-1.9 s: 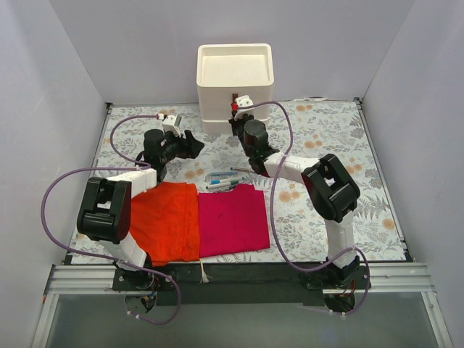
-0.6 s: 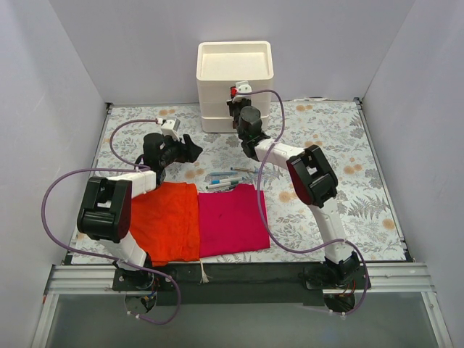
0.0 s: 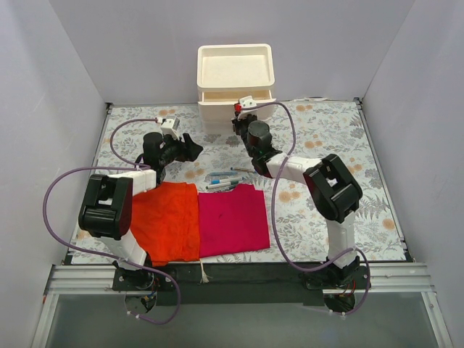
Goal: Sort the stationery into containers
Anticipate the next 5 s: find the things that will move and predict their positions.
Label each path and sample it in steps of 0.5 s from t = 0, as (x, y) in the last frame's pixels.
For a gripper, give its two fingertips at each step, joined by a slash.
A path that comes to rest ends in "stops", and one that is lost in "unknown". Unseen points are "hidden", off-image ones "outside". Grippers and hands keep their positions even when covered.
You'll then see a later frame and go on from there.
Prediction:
cream top drawer: (236, 95) (235, 105) (235, 111) stops
silver pen: (246, 170) (246, 170) (246, 170) (246, 170) (246, 170) (246, 170) (246, 170) (246, 170) (246, 171) (245, 151) (243, 116)
robot's left gripper: (190, 145)/(202, 147) (191, 146)/(202, 148) (188, 147)/(202, 150) (198, 144)/(207, 160) (210, 167)/(215, 183) (199, 172)/(207, 189) (197, 174)/(205, 190) (197, 172)/(206, 188) (197, 173)/(206, 189) (196, 173)/(206, 189) (196, 170)/(207, 185)
robot's right gripper: (239, 111)/(239, 111) (237, 122)/(237, 122) (226, 133)/(239, 127) (253, 151)/(267, 135) (259, 187)/(260, 175) (254, 175)/(256, 164) (253, 165)/(255, 155) (258, 173)/(259, 164) (259, 173)/(259, 171) (264, 166)/(264, 166) (259, 108)/(259, 108)

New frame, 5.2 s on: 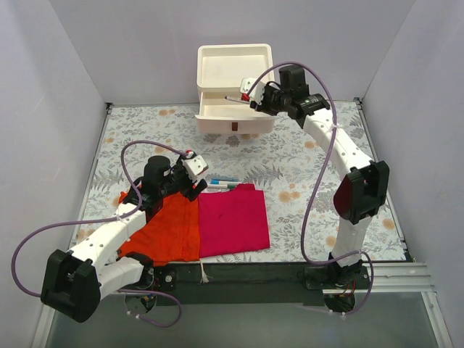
light blue pen: (225, 178) (225, 178) (225, 178) (225, 178) (227, 174) (228, 176) (228, 173) (228, 170) (228, 164) (230, 141) (244, 99)
robot's left gripper: (196, 169)/(207, 185) (206, 169)/(213, 183) (219, 170)/(221, 180) (218, 174)/(219, 182) (219, 171)/(221, 179) (221, 175)/(221, 184) (223, 169)/(224, 177) (224, 167)/(225, 174) (226, 172)/(226, 175) (232, 140)/(233, 143) (240, 94)/(241, 100)
robot's right gripper: (257, 106)/(258, 99) (270, 110)/(278, 97) (275, 139)/(283, 128) (280, 137)/(288, 127) (279, 139)/(287, 129) (280, 140)/(288, 130) (280, 140)/(288, 131) (280, 140)/(288, 131) (280, 143)/(288, 134) (285, 141)/(292, 133) (285, 140)/(293, 132)

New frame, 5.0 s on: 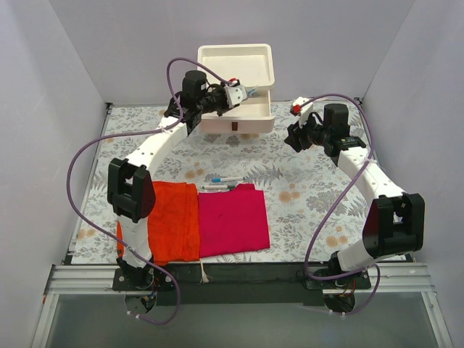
light blue pen: (245, 96) (244, 111) (244, 111) (244, 111) (244, 111) (244, 111) (244, 111) (244, 111) stops
white marker with blue cap: (228, 179) (228, 179) (228, 179) (228, 179) (228, 179) (228, 179) (235, 152) (244, 115) (244, 107) hidden hidden
robot's left gripper: (239, 94)/(241, 101) (232, 97)/(238, 112) (232, 143)/(235, 154) (224, 169)/(225, 178) (221, 175)/(222, 183) (221, 178)/(222, 183) (228, 155)/(228, 158) (235, 104)/(236, 108) (230, 97)/(236, 110) (217, 88)/(228, 114) (221, 170)/(222, 180)
robot's right gripper: (285, 140)/(293, 132) (287, 143)/(295, 134) (286, 143)/(295, 135) (286, 150)/(294, 141) (286, 151)/(294, 142) (286, 151)/(294, 142) (288, 151)/(296, 143) (288, 152)/(296, 144) (289, 156)/(297, 148) stops

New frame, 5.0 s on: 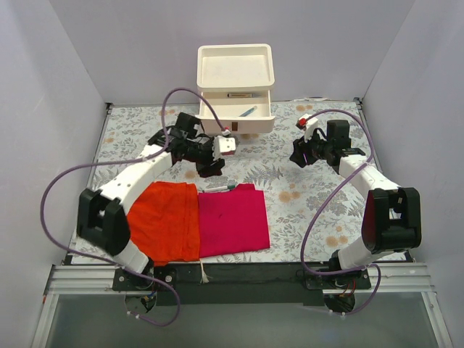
white marker with green cap: (219, 189) (219, 189) (219, 189) (219, 189) (222, 182) (232, 129) (240, 111) (227, 111) stops
robot's left gripper: (221, 162)/(222, 174) (217, 179)/(219, 187) (215, 178)/(217, 184) (212, 186)/(215, 192) (217, 182)/(218, 185) (225, 133)/(226, 137) (232, 100)/(235, 109) (212, 79)/(227, 99) (220, 171)/(222, 181) (223, 179)/(225, 186) (225, 186)/(227, 192)

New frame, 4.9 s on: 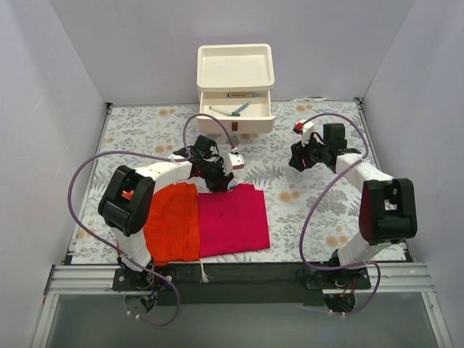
cream top drawer: (235, 111) (235, 111) (235, 111) (235, 111) (235, 111) (235, 111) (235, 111) (235, 111) (237, 102) (236, 90) (235, 86)
thin dark pen: (227, 189) (228, 188) (239, 145) (251, 103) (251, 101) (247, 110) (245, 110) (245, 109) (246, 104) hidden hidden
robot's left gripper: (225, 185)/(227, 191) (225, 186)/(227, 191) (226, 185)/(227, 187) (240, 108)/(241, 111) (242, 96)/(245, 104) (232, 96)/(234, 101) (236, 153)/(236, 155) (237, 142)/(238, 144) (248, 128)/(249, 130) (244, 92)/(245, 94) (239, 93)/(240, 94)

